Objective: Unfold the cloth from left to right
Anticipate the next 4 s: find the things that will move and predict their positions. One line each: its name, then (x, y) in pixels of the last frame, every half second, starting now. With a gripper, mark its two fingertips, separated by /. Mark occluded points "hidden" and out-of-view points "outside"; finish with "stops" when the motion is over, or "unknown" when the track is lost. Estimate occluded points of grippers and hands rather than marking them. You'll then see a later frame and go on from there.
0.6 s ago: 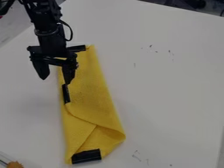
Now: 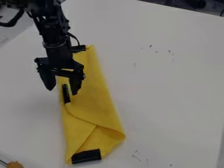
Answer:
yellow cloth with black tape: (87, 108) (87, 108) (87, 108) (88, 108) (88, 108) (89, 108) (89, 106) (92, 102) (97, 98)
black robot gripper: (50, 90)/(74, 95) (52, 91)/(75, 96) (54, 93)/(76, 98) (57, 92)/(73, 96) (61, 91)/(69, 93) (67, 89)/(72, 90) (89, 77)/(94, 78) (116, 69)/(121, 69) (135, 68)/(139, 68)

